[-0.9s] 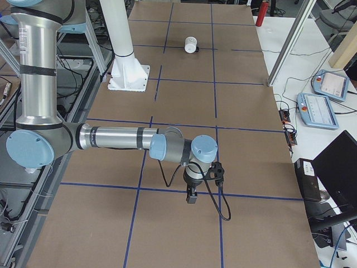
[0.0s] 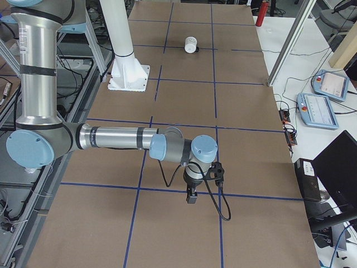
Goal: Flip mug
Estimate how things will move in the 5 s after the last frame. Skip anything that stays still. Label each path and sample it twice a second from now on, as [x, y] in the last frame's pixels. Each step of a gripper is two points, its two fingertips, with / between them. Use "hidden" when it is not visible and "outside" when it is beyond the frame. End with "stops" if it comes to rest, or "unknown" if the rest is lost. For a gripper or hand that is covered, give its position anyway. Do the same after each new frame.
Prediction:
white mug with black handle: [191, 45] [191, 45] [191, 45] [191, 45] [191, 45] [191, 45] [191, 46] [190, 46] [190, 48] [191, 51] [193, 56]
right gripper: outside [204, 12]/[202, 12] [200, 24]/[198, 25] [198, 31]/[195, 31] [195, 36]/[193, 35] [192, 39]/[191, 37] [190, 41]/[190, 39] [189, 43]/[189, 41] [189, 43]/[189, 41] [191, 46]/[191, 44] [194, 53]/[194, 52]

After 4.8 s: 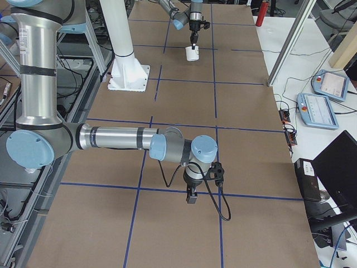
white mug with black handle: [192, 54] [195, 62] [188, 69] [183, 73] stops
right gripper: [193, 50]/[193, 48] [197, 61]/[197, 58] [191, 69]/[190, 67] [187, 71]/[187, 69] [192, 60]/[191, 57] [196, 49]/[196, 46] outside outside outside outside outside

